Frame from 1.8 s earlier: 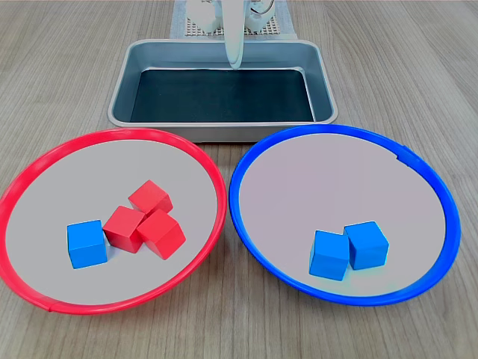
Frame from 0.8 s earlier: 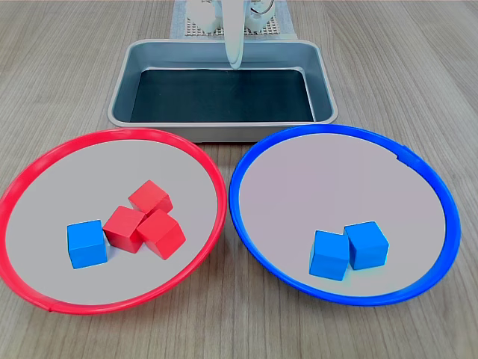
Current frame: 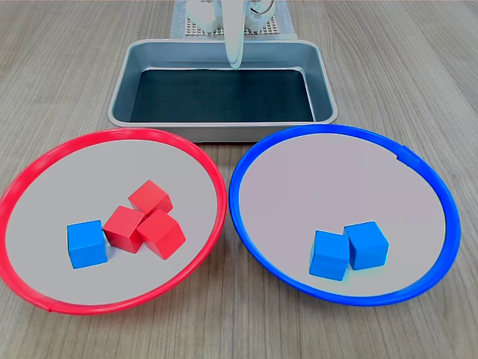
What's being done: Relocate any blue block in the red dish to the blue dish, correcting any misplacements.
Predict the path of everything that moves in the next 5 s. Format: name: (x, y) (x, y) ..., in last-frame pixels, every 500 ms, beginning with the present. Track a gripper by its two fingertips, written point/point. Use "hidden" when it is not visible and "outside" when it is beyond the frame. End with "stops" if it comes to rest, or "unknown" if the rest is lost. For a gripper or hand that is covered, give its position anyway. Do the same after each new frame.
blue block: (87, 244) (87, 244) (87, 244) (87, 244) (87, 244) (87, 244) (87, 244) (87, 244) (87, 244) (86, 243) (82, 230)
white gripper: (235, 67)/(234, 63) (235, 67)/(234, 63) (235, 67)/(234, 63) outside outside (122, 108)/(118, 111) (98, 165)/(94, 172) (95, 189)/(90, 220) (98, 201)/(93, 256) (94, 212)/(95, 267) (80, 211)/(82, 255)

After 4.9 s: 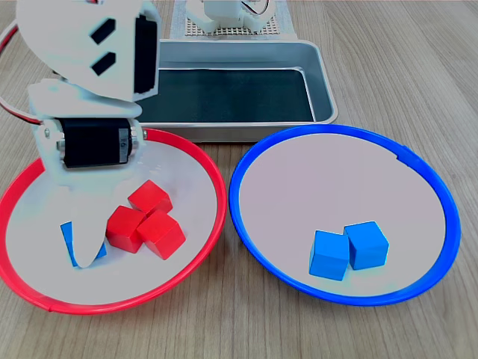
blue block: (83, 240) (79, 188) (228, 131) (285, 146) (307, 176) (322, 194) (319, 226) stops
white gripper: (81, 221)/(84, 266) (77, 170)/(77, 214) (223, 118)/(237, 153) (277, 133)/(294, 168) (300, 162)/(315, 199) (312, 167)/(332, 209) (288, 147)/(314, 185) (242, 82)/(248, 81) (233, 53)/(231, 46) (236, 66)/(233, 59) (235, 70)/(232, 64)

